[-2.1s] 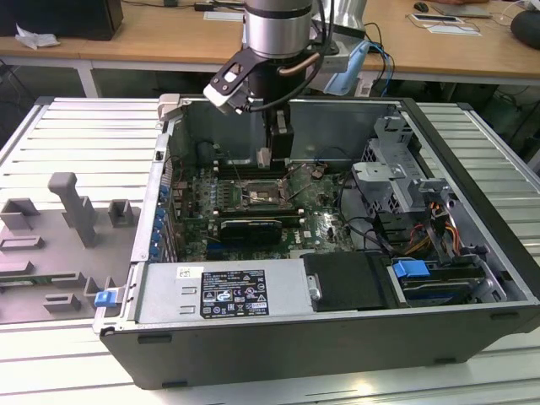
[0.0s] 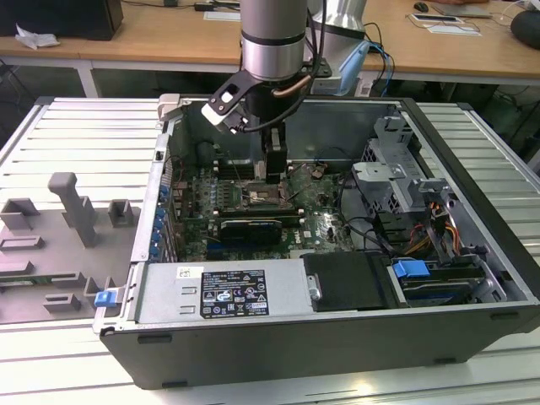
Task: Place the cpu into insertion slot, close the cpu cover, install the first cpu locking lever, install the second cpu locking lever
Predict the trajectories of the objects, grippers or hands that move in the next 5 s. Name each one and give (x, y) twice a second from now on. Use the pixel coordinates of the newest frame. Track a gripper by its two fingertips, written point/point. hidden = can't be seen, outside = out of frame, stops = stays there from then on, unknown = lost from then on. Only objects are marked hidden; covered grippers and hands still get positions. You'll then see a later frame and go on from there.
silver CPU chip: (270, 172) (270, 173) (269, 174) (268, 177) (267, 181) (266, 186) (265, 189) stops
gripper: (273, 184)/(270, 165) (273, 185)/(270, 166) (272, 187)/(270, 168) (271, 191)/(268, 173) (269, 195)/(265, 177) (267, 198)/(264, 180) (266, 199)/(263, 182) (265, 201)/(263, 184) stops

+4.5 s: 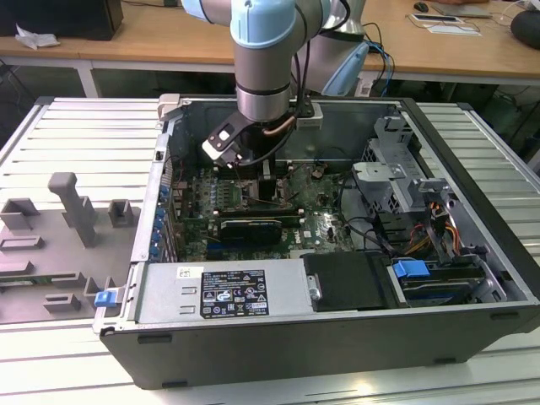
gripper: (265, 204)/(263, 186) (265, 204)/(263, 187) (266, 205)/(263, 185) (266, 205)/(263, 184) (265, 204)/(263, 184) (266, 202)/(263, 182) (265, 199)/(264, 187) (265, 192)/(265, 192) (265, 192)/(265, 192) stops

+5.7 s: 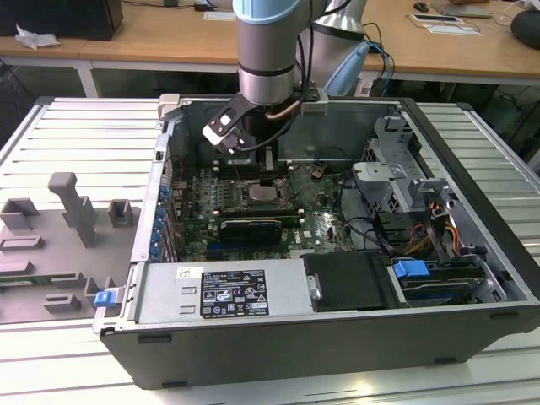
gripper: (267, 186)/(267, 186) (268, 176)/(268, 175) (269, 175)/(269, 174) (274, 175)/(274, 174) (274, 173)/(274, 173) (281, 173)/(281, 173) (288, 171)/(288, 171) (297, 171)/(297, 171) (303, 171)/(303, 171) (308, 171)/(308, 171) (313, 171)/(313, 171)

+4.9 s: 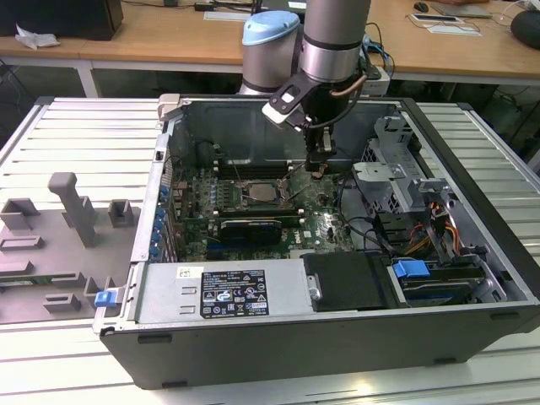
metal CPU socket cover: (295, 182) (295, 182) (295, 182) (295, 182) (294, 182) (291, 181) (289, 181) (286, 180) (282, 180) (279, 180) (276, 180)
gripper: (311, 171)/(311, 171) (316, 172)/(316, 171) (319, 173)/(319, 172) (318, 176)/(318, 176) (316, 176)/(316, 176) (312, 176)/(312, 176) (308, 177)/(308, 176) (300, 177)/(300, 176) (295, 177)/(295, 177) (291, 178)/(291, 177) (285, 178)/(285, 178)

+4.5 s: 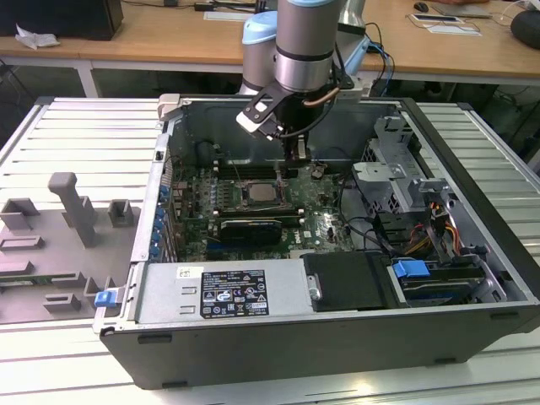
metal CPU socket cover: (279, 180) (276, 180) (274, 181) (271, 182) (268, 184) (267, 186) (265, 188) (264, 191) stops
gripper: (291, 178)/(291, 177) (285, 178)/(285, 178) (280, 182)/(280, 182) (276, 184)/(276, 184) (269, 185)/(269, 184) (266, 186)/(266, 186) (260, 187)/(260, 186) (256, 190)/(256, 190) stops

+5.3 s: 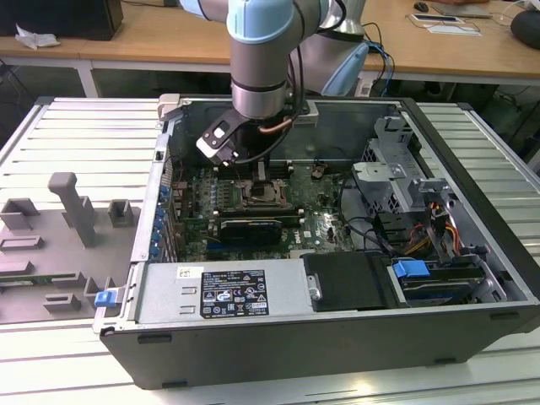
gripper: (258, 194)/(258, 194) (263, 194)/(263, 194) (265, 193)/(265, 192) (259, 192)/(259, 192) (257, 194)/(257, 194) (261, 195)/(261, 195) (262, 190)/(262, 190) (264, 190)/(264, 190) (267, 190)/(267, 190) stops

